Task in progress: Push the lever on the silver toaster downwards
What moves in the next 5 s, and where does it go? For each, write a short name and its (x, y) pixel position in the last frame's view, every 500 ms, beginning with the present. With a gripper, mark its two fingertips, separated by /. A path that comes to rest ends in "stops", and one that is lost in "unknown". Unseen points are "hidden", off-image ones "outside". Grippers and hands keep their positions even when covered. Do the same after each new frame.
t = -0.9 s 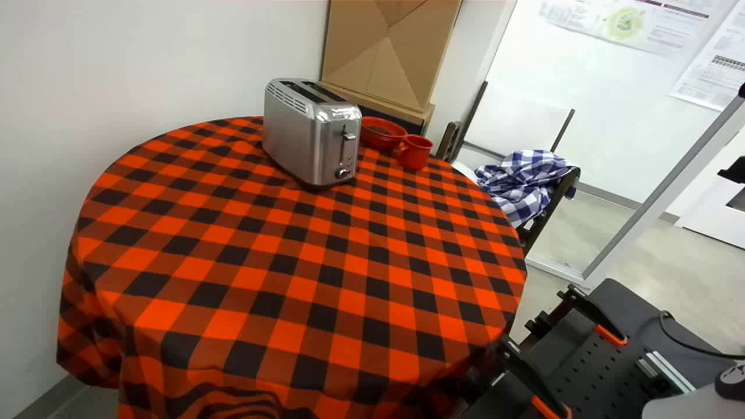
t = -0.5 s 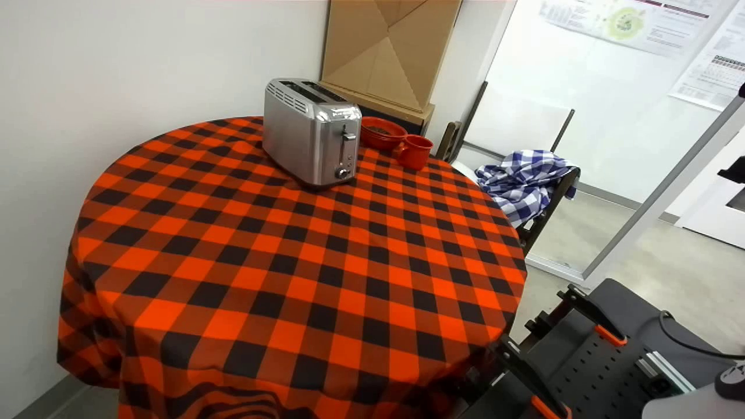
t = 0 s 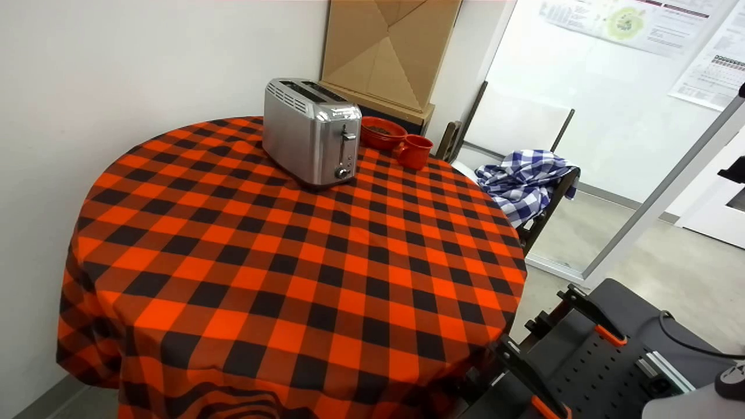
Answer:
toaster lever: (349, 136) (349, 136) (349, 136) (349, 136) (349, 136) (349, 139) (347, 143) (343, 153) (341, 159) stops
gripper: outside outside (345, 45)/(320, 42) (349, 88)/(342, 88) (349, 116)/(349, 116) (349, 126)/(349, 126) (345, 140)/(344, 140) (341, 149)/(341, 149) (339, 158)/(339, 159) (335, 159)/(333, 160) (344, 146)/(326, 145)

